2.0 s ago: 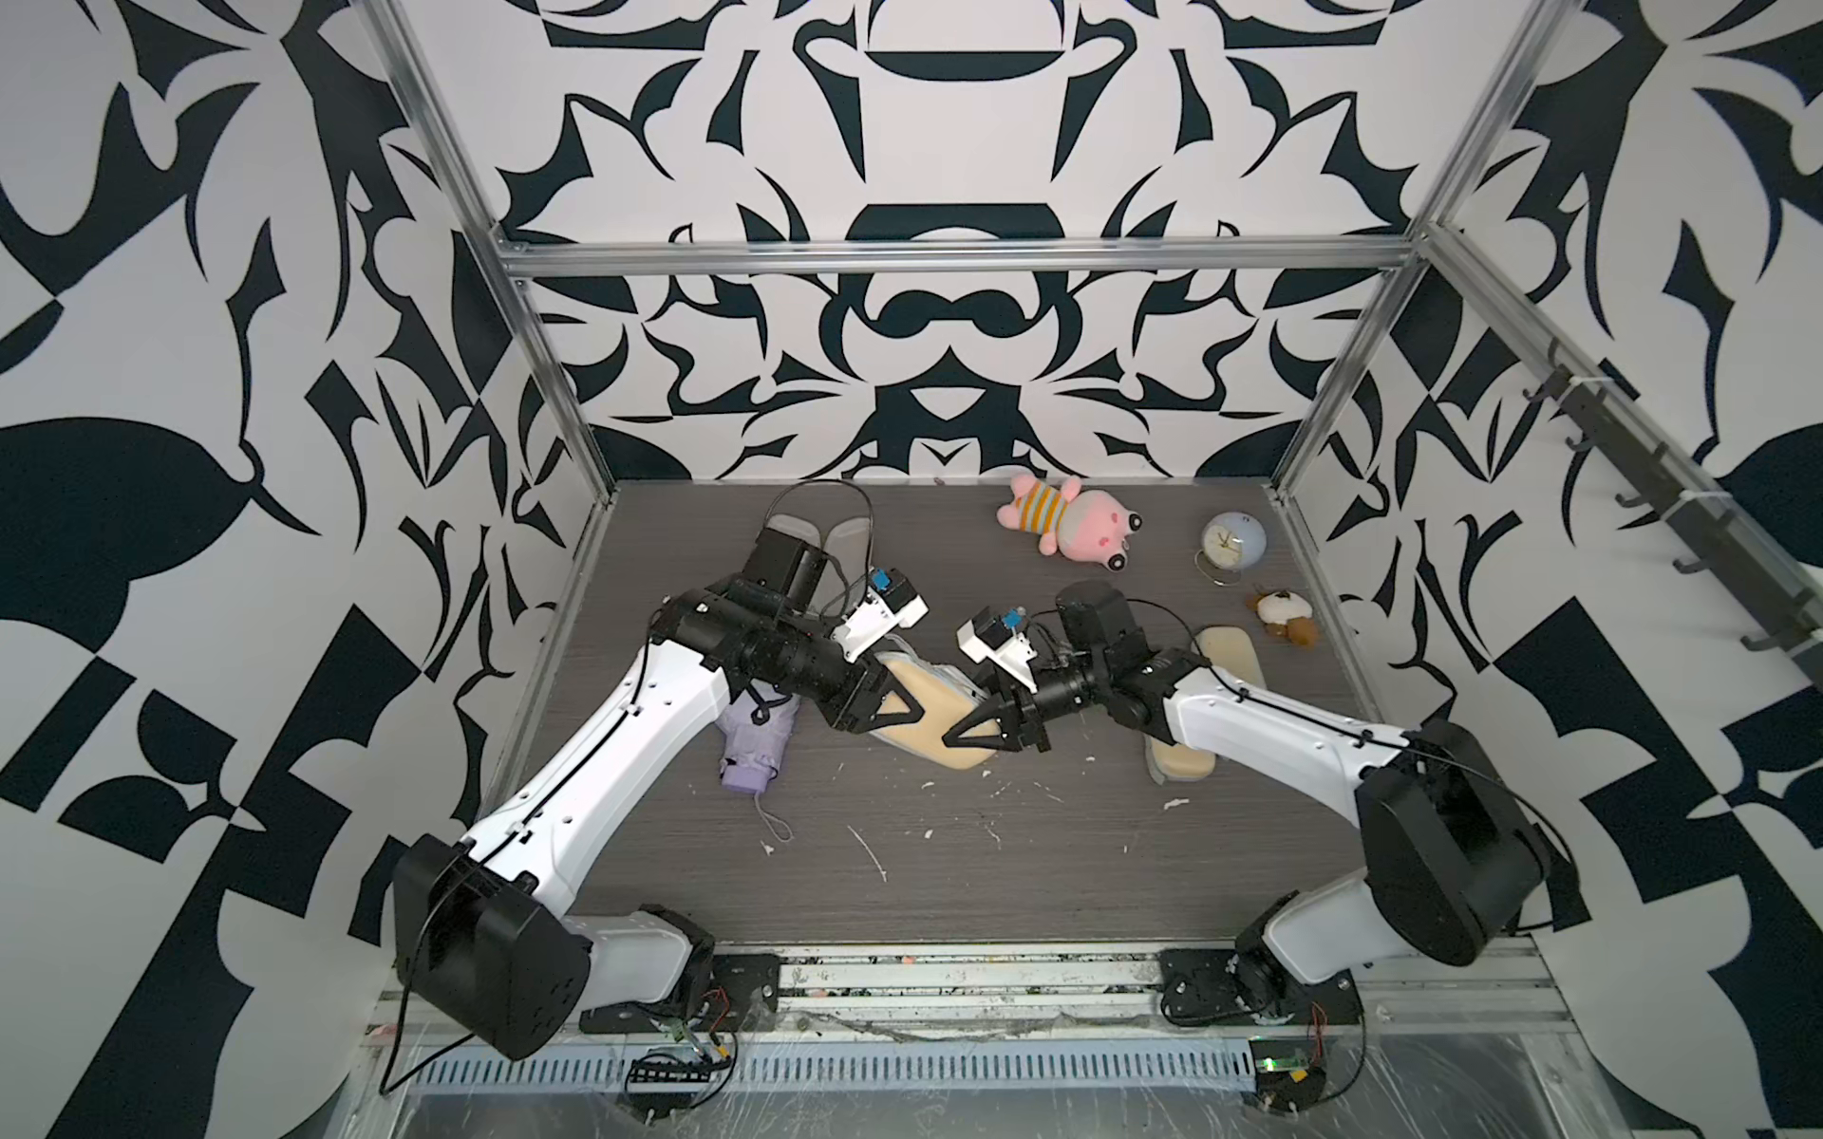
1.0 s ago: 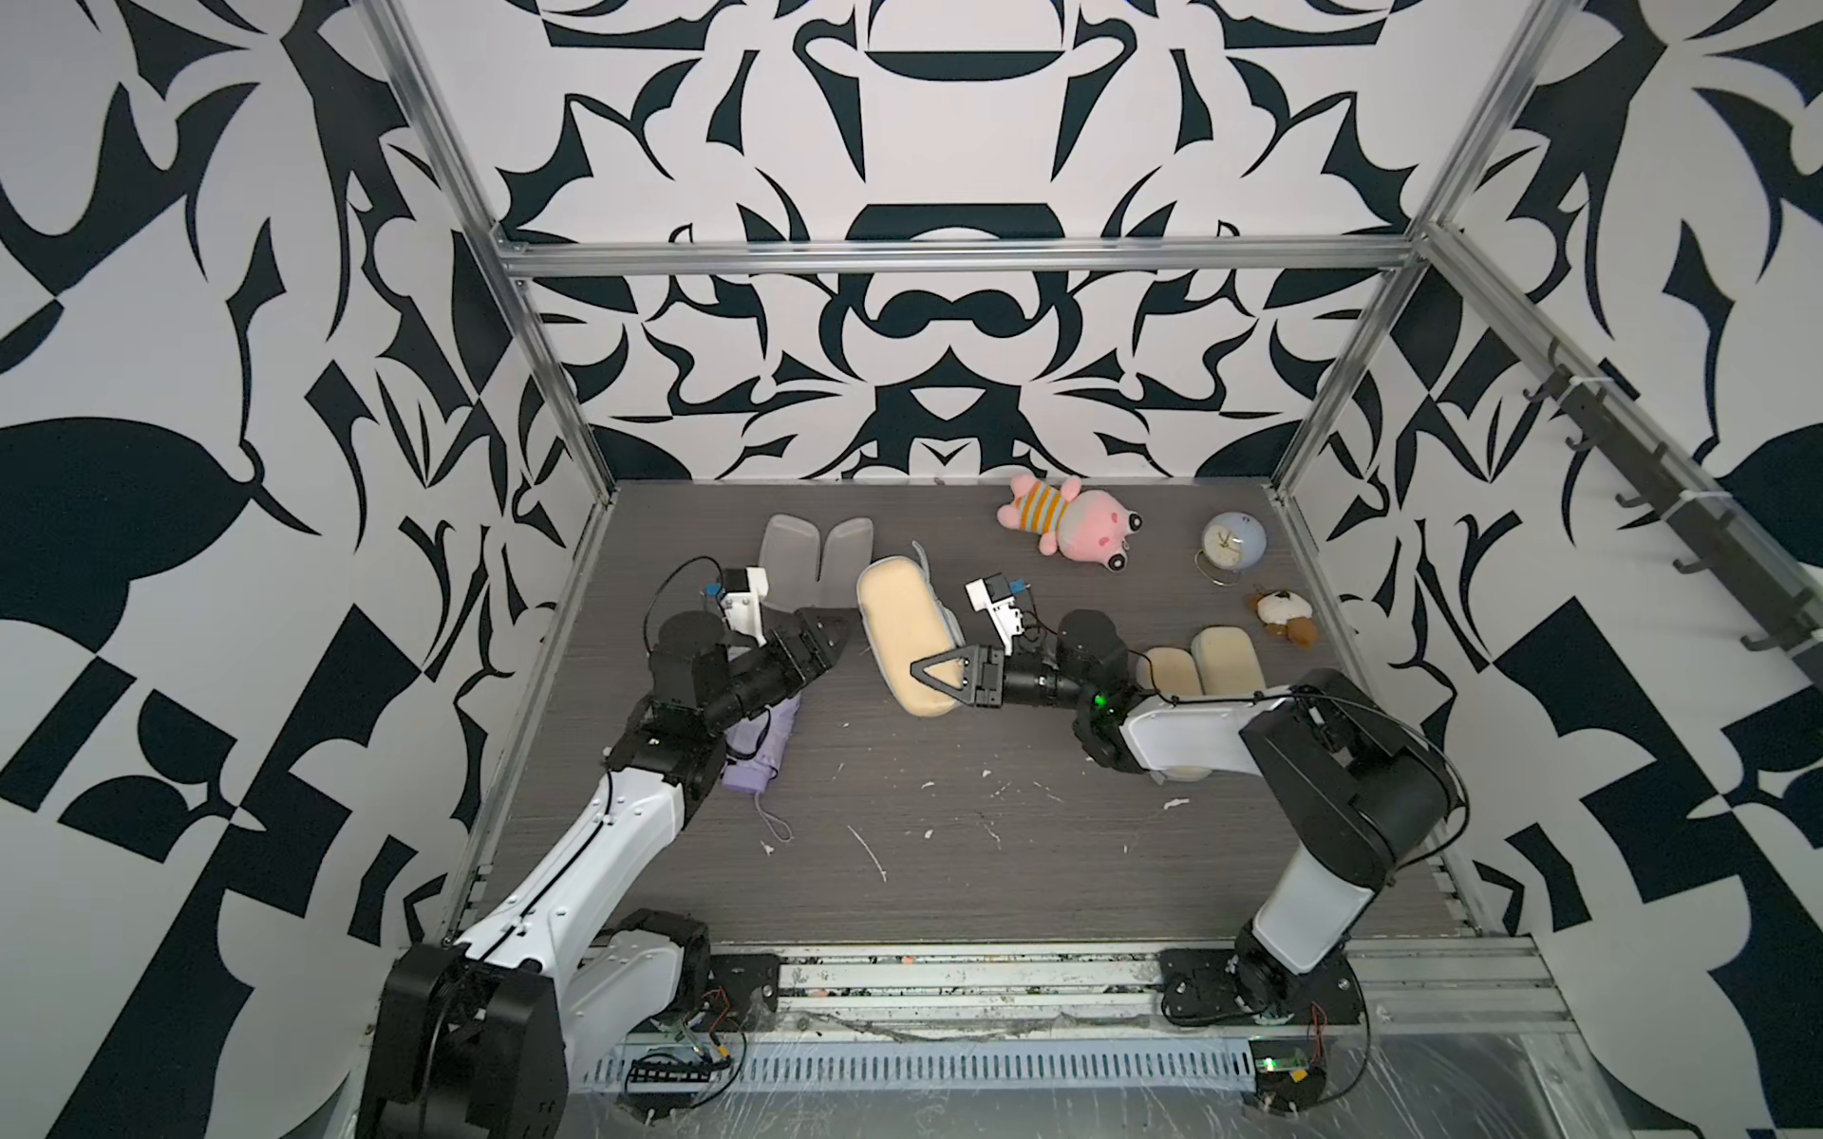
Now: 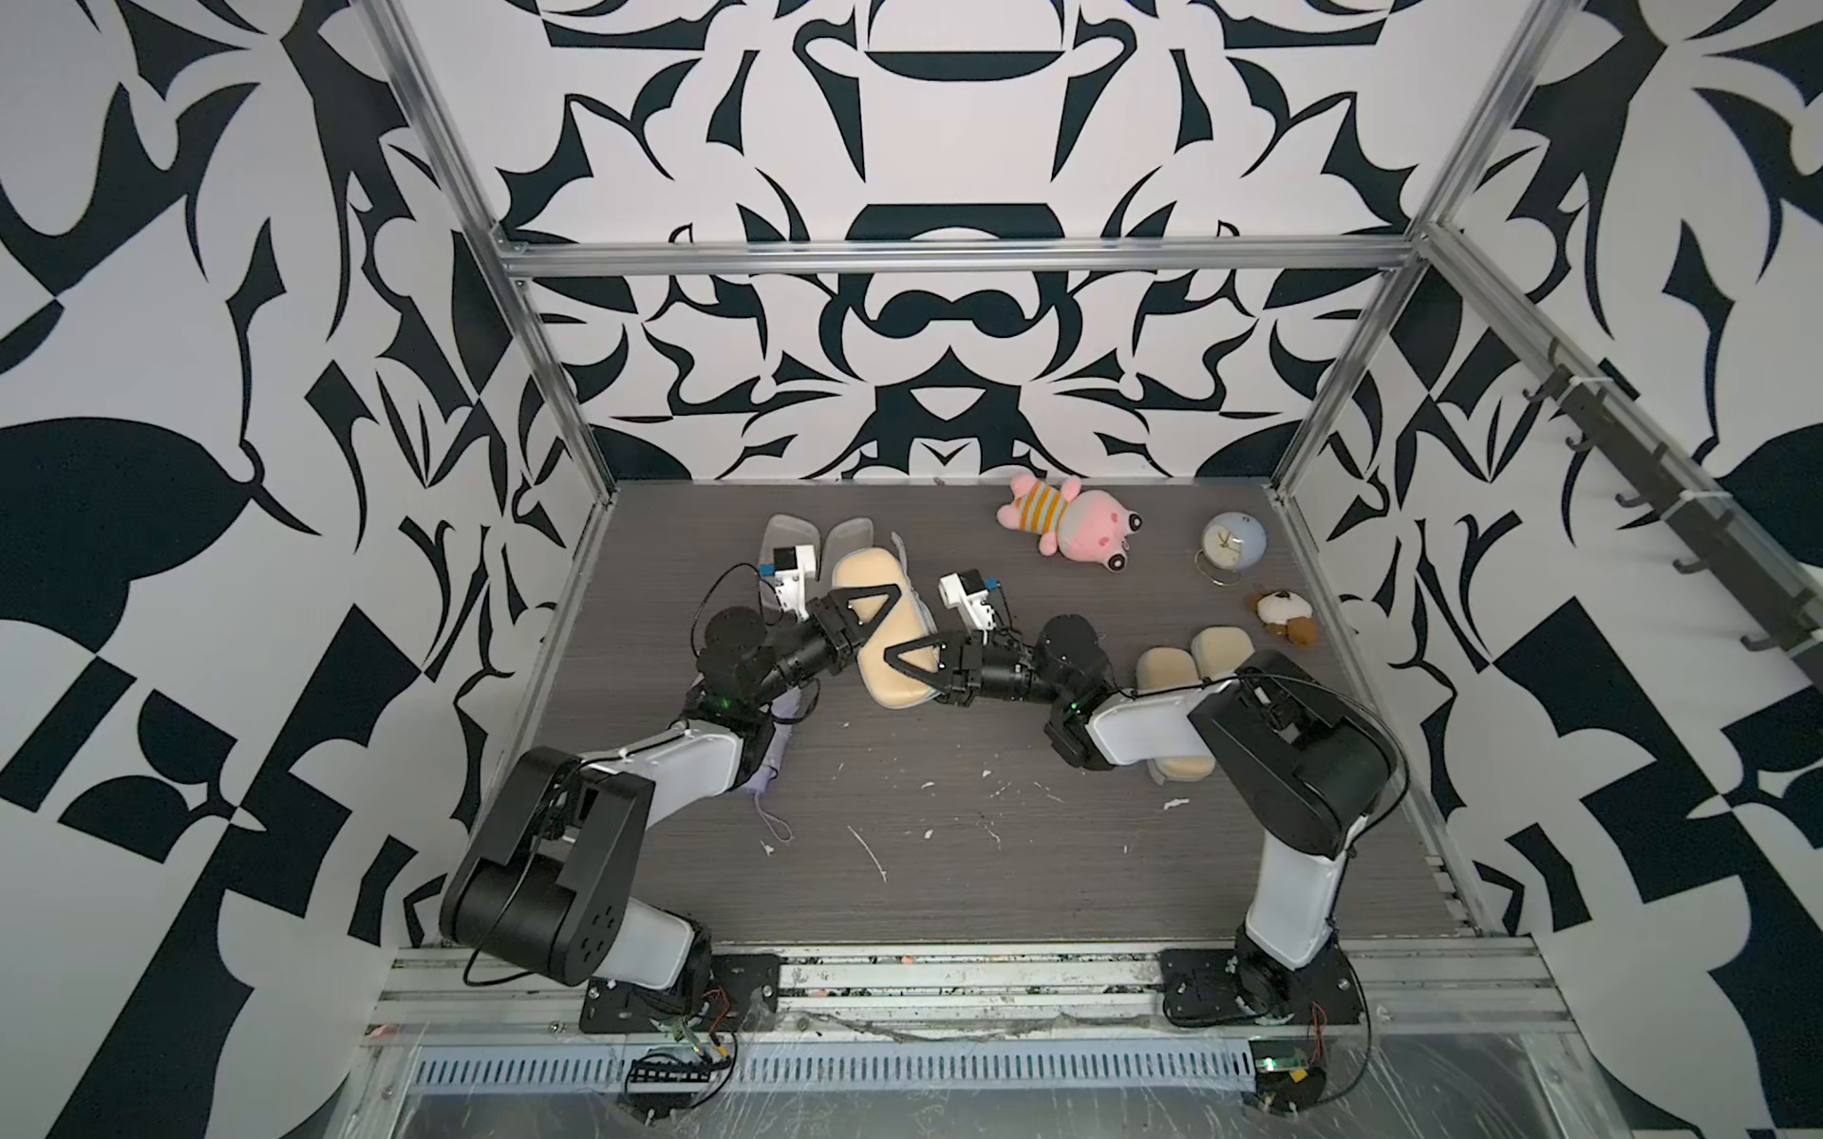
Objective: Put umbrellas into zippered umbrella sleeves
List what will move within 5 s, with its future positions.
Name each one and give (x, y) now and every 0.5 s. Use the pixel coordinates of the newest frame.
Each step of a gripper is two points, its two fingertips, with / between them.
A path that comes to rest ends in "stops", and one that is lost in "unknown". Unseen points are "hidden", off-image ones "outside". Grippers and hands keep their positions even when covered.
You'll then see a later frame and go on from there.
beige zippered umbrella sleeve: (886, 626) (896, 631) (898, 635) (873, 635) (901, 648) (909, 655) (911, 658) (911, 658) (897, 658) stops
left gripper: (900, 589)/(889, 607) (914, 593)/(903, 611) (917, 590)/(906, 610) (891, 597)/(882, 615) (931, 619)/(920, 634) (940, 624)/(929, 638) (943, 626)/(931, 641) (943, 626)/(931, 641) (931, 632)/(923, 644) (914, 636)/(902, 647) (907, 631)/(897, 648)
right gripper: (883, 655)/(897, 669) (877, 667)/(891, 679) (872, 675)/(886, 686) (949, 670)/(957, 681) (954, 669)/(963, 681) (949, 661)/(957, 669) (949, 661)/(954, 666) (949, 663)/(954, 669) (900, 760)/(906, 769) stops

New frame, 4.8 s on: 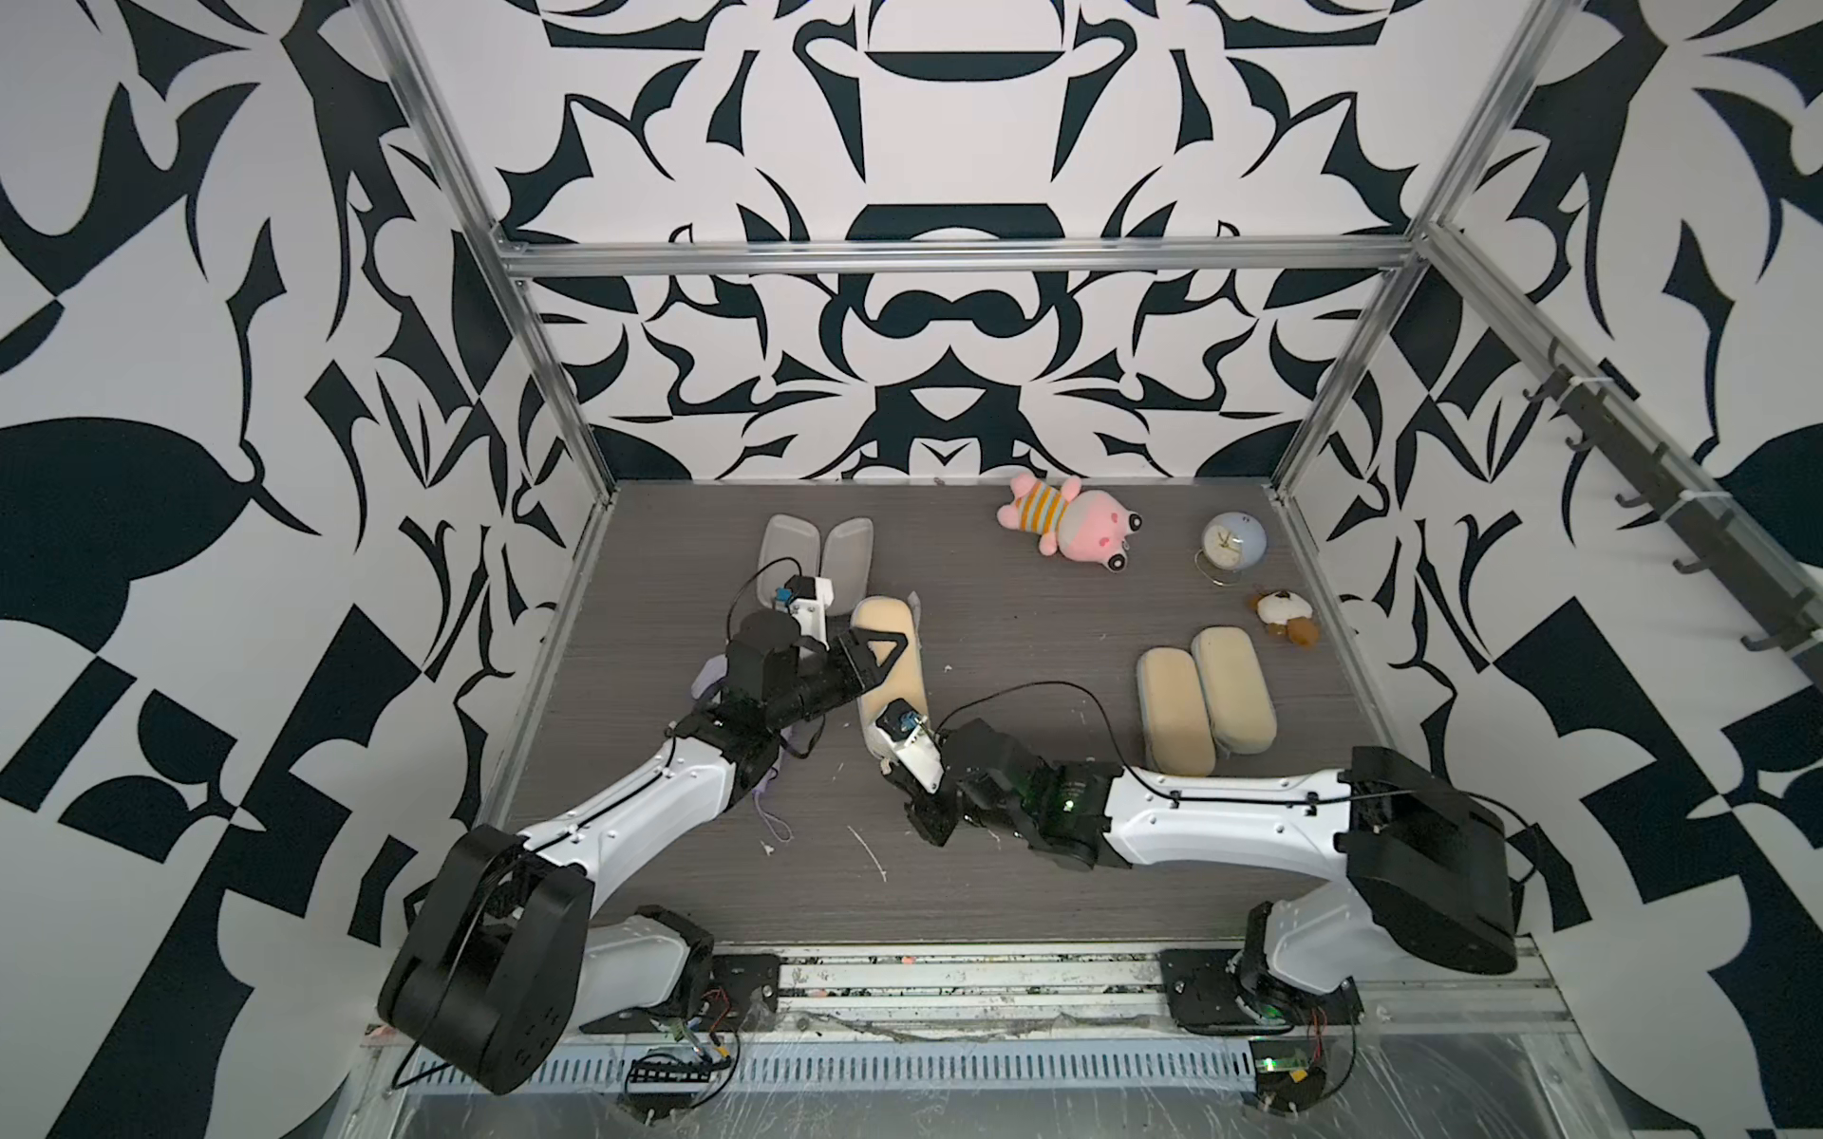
beige zippered umbrella sleeve: (889, 672) (894, 663) (898, 654) (902, 644) (906, 629) (913, 621) stops
left gripper: (909, 638)/(897, 652) (906, 621)/(897, 641) (903, 612)/(895, 632) (901, 604)/(893, 624) (906, 591)/(896, 611) (904, 583)/(894, 603) (886, 579)/(880, 600) (882, 564)/(875, 587) stops
right gripper: (883, 766)/(889, 772) (903, 746)/(909, 752) (917, 709)/(926, 723) (931, 672)/(944, 695) (934, 644)/(947, 669) (938, 630)/(950, 655) (964, 639)/(976, 658) (985, 663)/(995, 675) (974, 685)/(982, 693) (962, 670)/(967, 675) (968, 674)/(974, 680)

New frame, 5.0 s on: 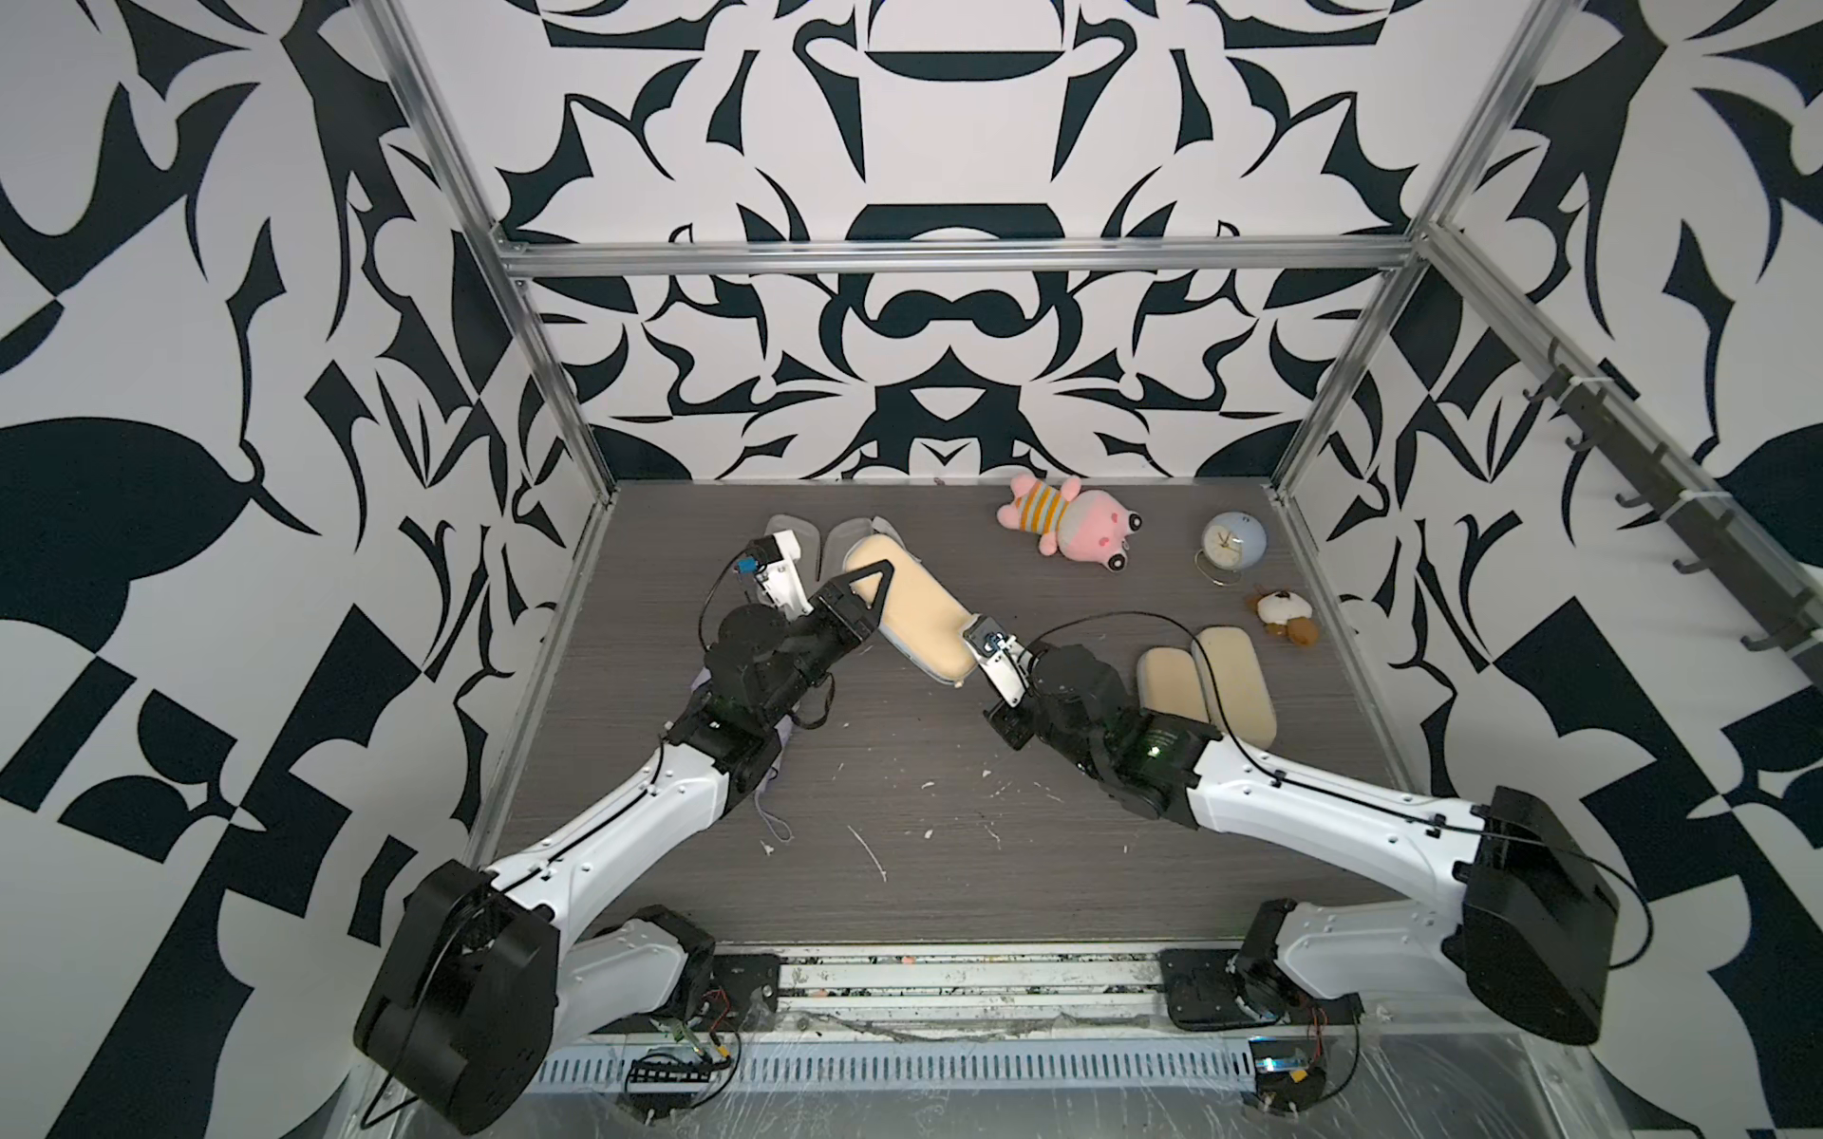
beige zippered umbrella sleeve: (914, 609) (909, 613) (900, 617) (900, 621) (917, 617) (931, 629) (943, 657) (918, 636) (929, 622) (936, 612) (937, 609)
left gripper: (892, 564)/(883, 587) (887, 570)/(880, 593) (878, 578)/(873, 601) (875, 584)/(872, 607) (881, 578)/(877, 601) (879, 585)/(868, 609) (897, 616)/(882, 640) (885, 604)/(873, 627) (893, 592)/(881, 615) stops
right gripper: (968, 675)/(974, 681) (921, 686)/(927, 692) (879, 692)/(885, 699) (898, 657)/(908, 675) (943, 612)/(954, 638) (950, 615)/(961, 638) (960, 635)/(971, 655) (1000, 643)/(1012, 660) (972, 675)/(981, 688) (956, 665)/(963, 673) (958, 649)/(964, 655)

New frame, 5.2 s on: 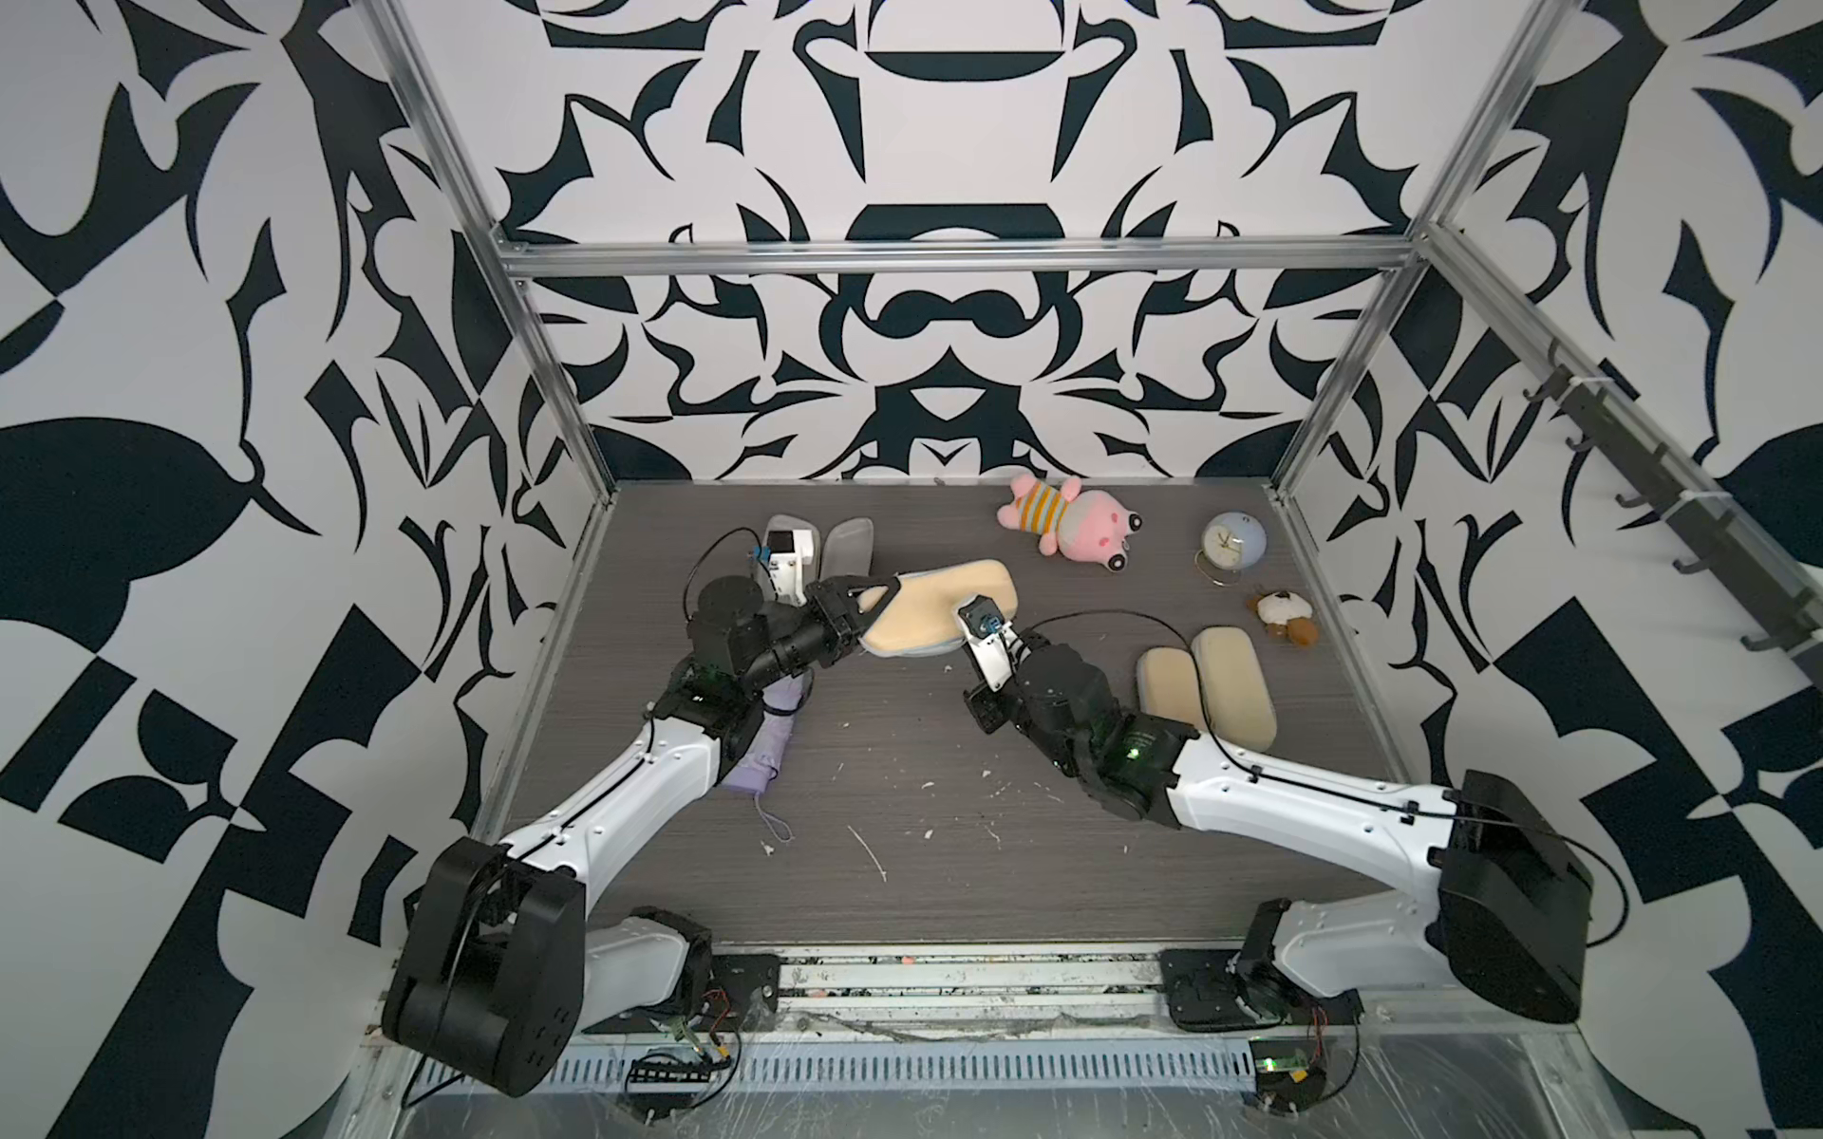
beige zippered umbrella sleeve: (937, 609) (943, 614) (944, 611) (949, 607) (934, 630) (920, 650) (906, 644) (896, 613) (904, 617) (910, 618) (914, 634)
left gripper: (900, 581)/(889, 604) (906, 594)/(895, 614) (906, 601)/(898, 621) (909, 601)/(900, 624) (917, 597)/(907, 616) (926, 602)/(915, 619) (926, 596)/(915, 613) (916, 565)/(907, 582) (924, 569)/(913, 586) (933, 569)/(921, 587) (937, 585)/(925, 603)
right gripper: (960, 646)/(966, 652) (901, 676)/(907, 682) (902, 662)/(910, 671) (943, 624)/(957, 649) (934, 638)/(946, 658) (921, 652)/(932, 668) (920, 678)/(931, 691) (941, 710)/(951, 721) (931, 702)/(937, 709) (929, 703)/(934, 708) (915, 722)/(921, 727)

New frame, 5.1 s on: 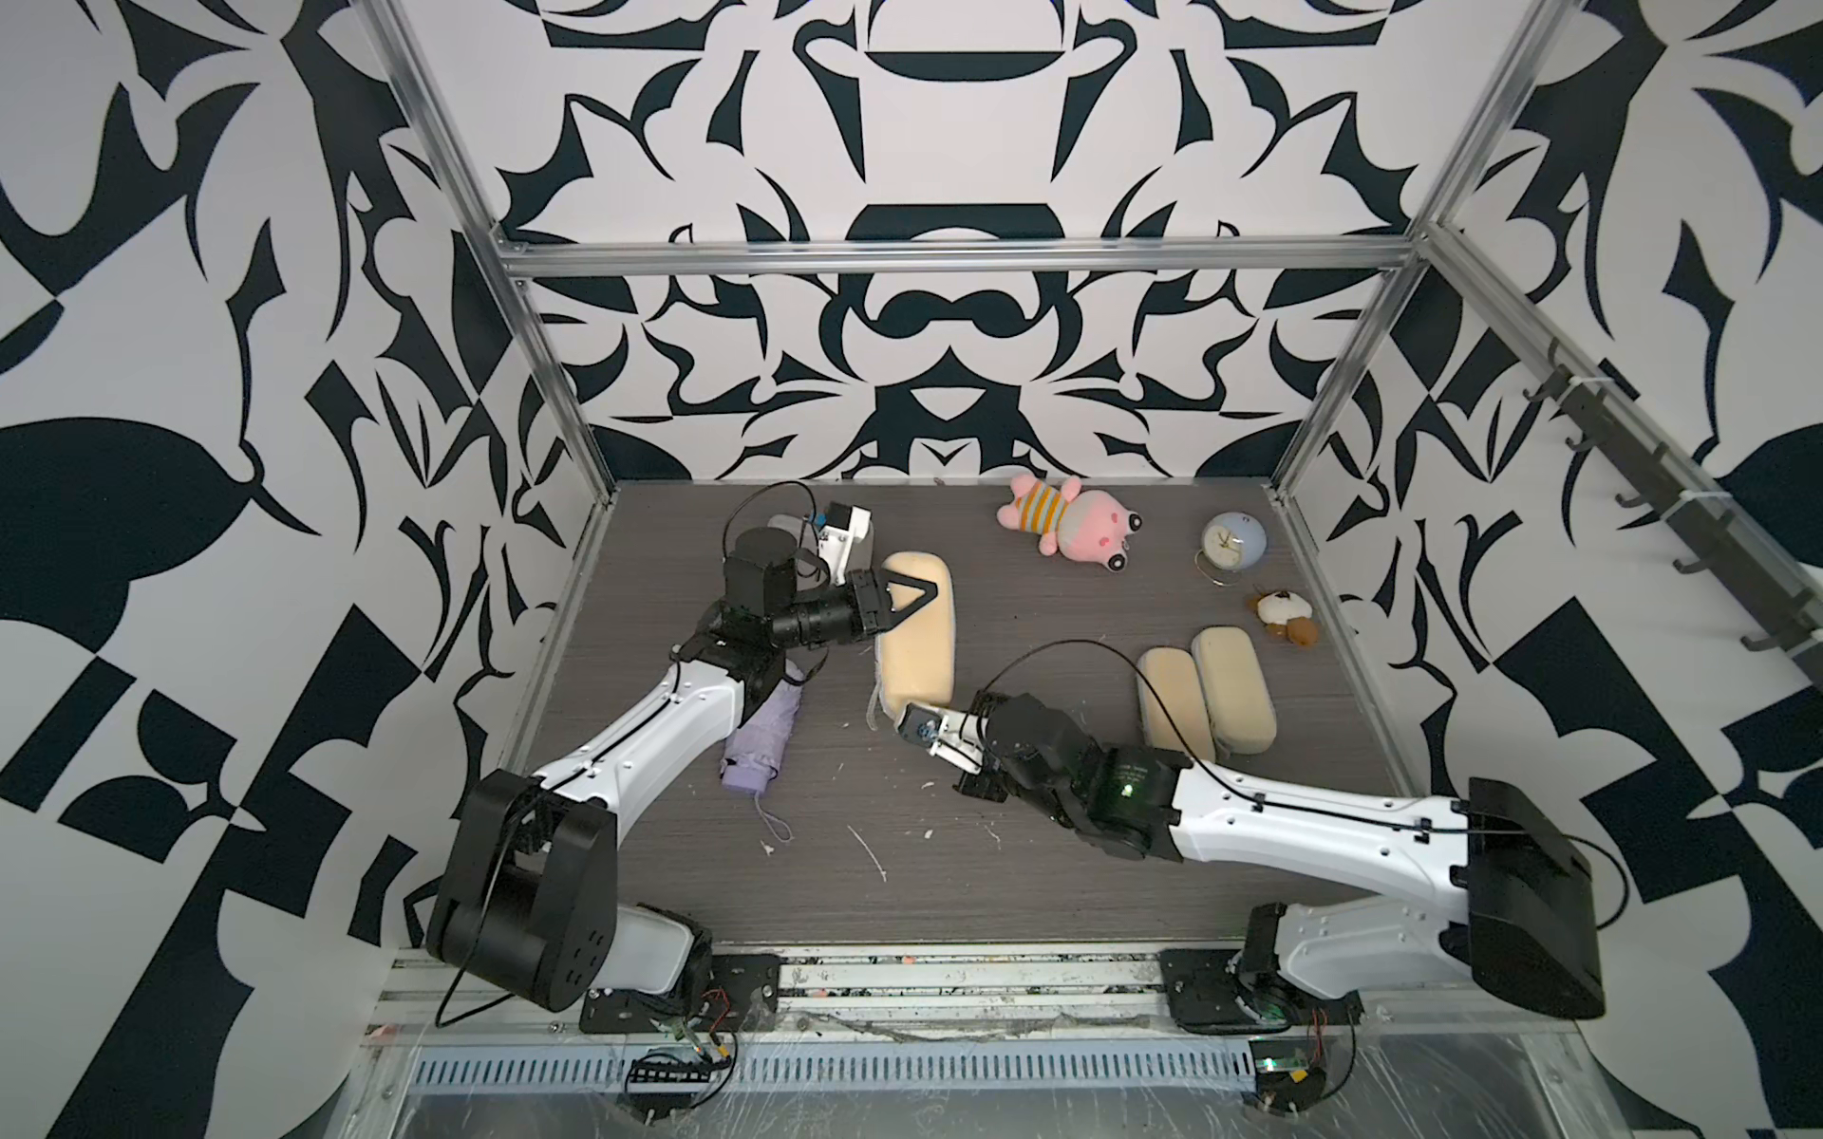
beige zippered umbrella sleeve: (914, 638) (906, 644) (907, 658) (931, 662) (1027, 668) (1095, 696) (1068, 709) stops
left gripper: (937, 589)/(926, 607) (923, 592)/(914, 610) (913, 605)/(905, 625) (940, 611)/(931, 631) (1036, 622)/(1028, 640) (1102, 640)/(1094, 661) (993, 594)/(995, 622) (741, 625)/(730, 636) (747, 641)/(735, 654) (754, 657)/(739, 671) (757, 663)/(741, 678)
right gripper: (911, 726)/(917, 732) (882, 726)/(888, 732) (873, 727)/(880, 734) (897, 712)/(906, 727) (1084, 618)/(1092, 649) (1100, 617)/(1108, 648) (1060, 602)/(1057, 625) (896, 581)/(893, 603) (876, 576)/(874, 593) (856, 571)/(855, 583) (853, 573)/(853, 584)

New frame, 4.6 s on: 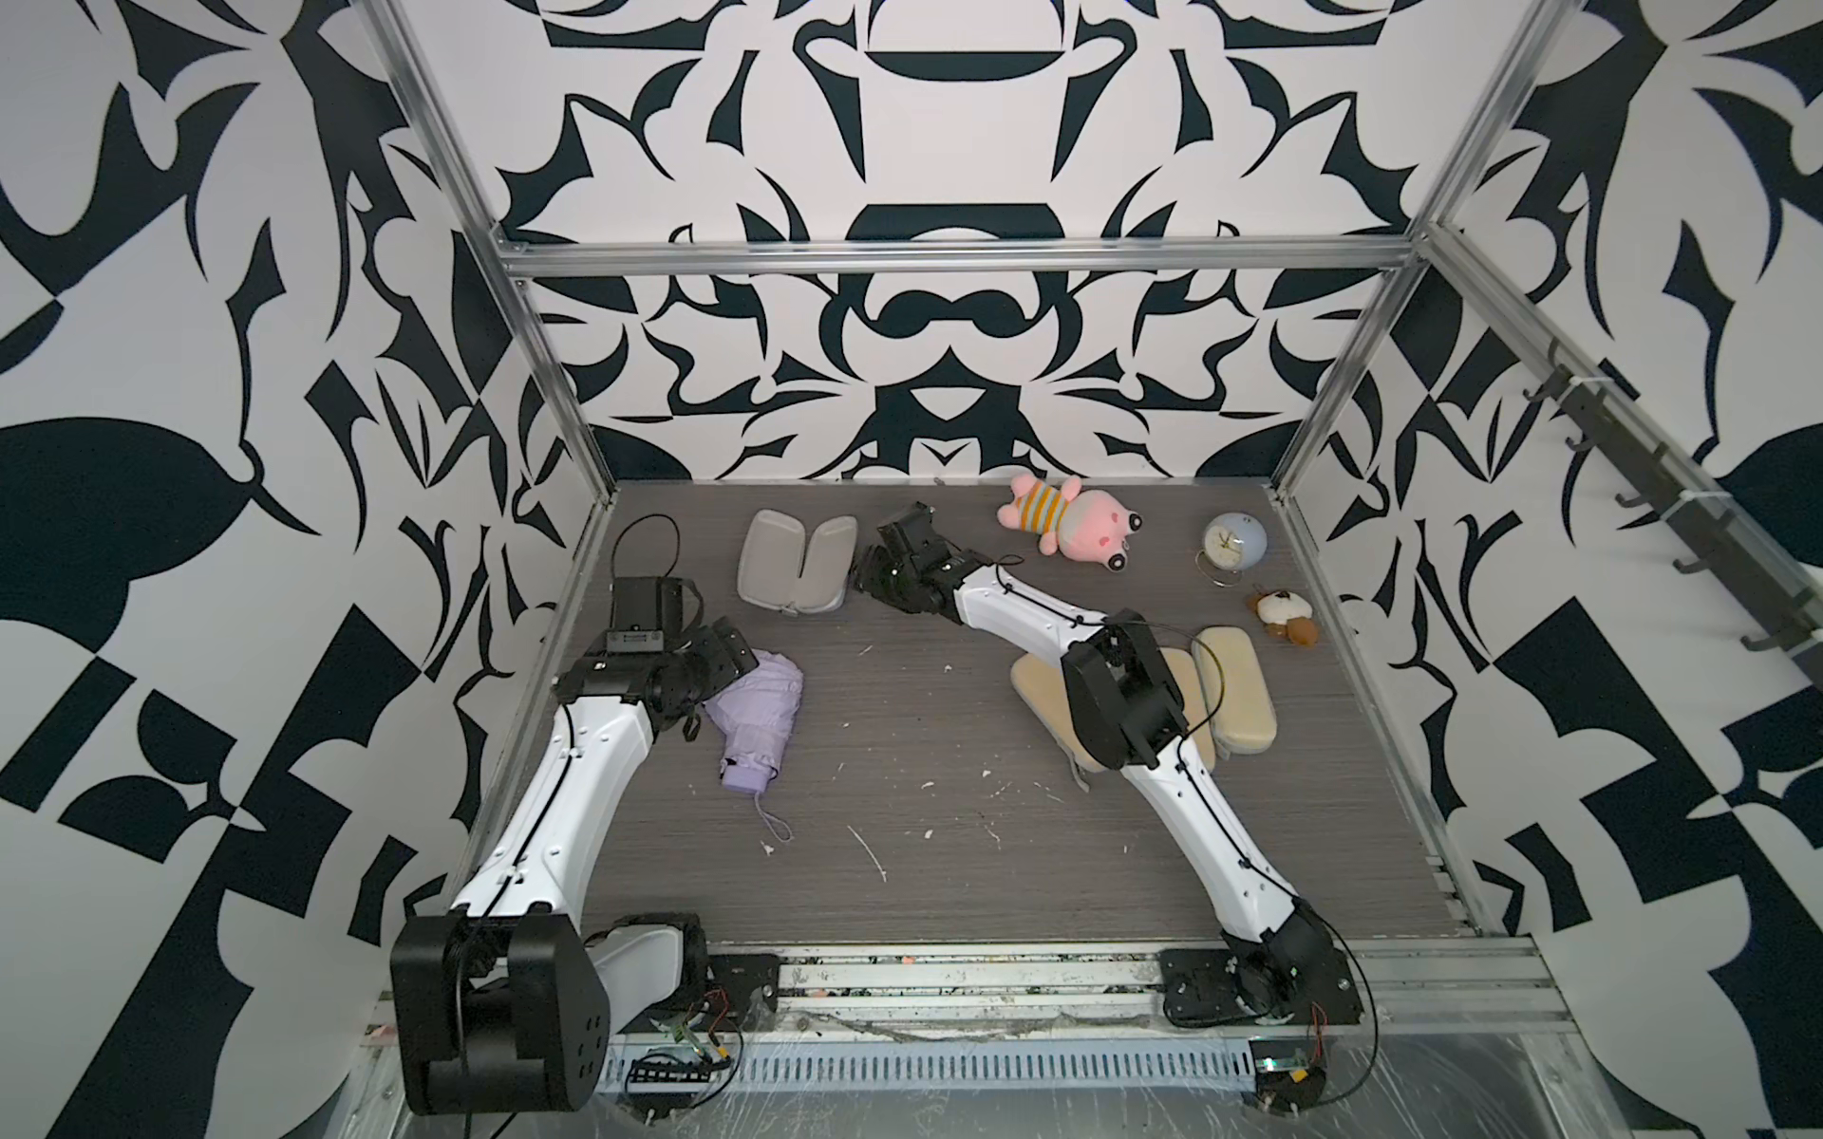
grey zippered umbrella sleeve: (798, 564) (803, 568) (808, 572) (827, 574) (901, 626) (945, 716) (952, 723) stops
purple folded umbrella: (749, 715) (749, 715) (749, 715) (751, 716) (775, 722) (821, 729) (851, 738) stops
left gripper: (755, 661)/(741, 675) (757, 664)/(742, 679) (759, 667)/(743, 683) (768, 675)/(747, 693) (807, 696)/(774, 714) (833, 701)/(808, 719) (828, 705)/(813, 725) (798, 723)/(789, 738) stops
right gripper: (852, 569)/(852, 581) (853, 574)/(853, 585) (854, 578)/(854, 589) (873, 579)/(873, 591) (955, 626)/(955, 638) (999, 685)/(999, 703) (949, 663)/(953, 690) (809, 675)/(823, 698) (790, 668)/(804, 691) (782, 674)/(798, 696) (780, 683)/(798, 708)

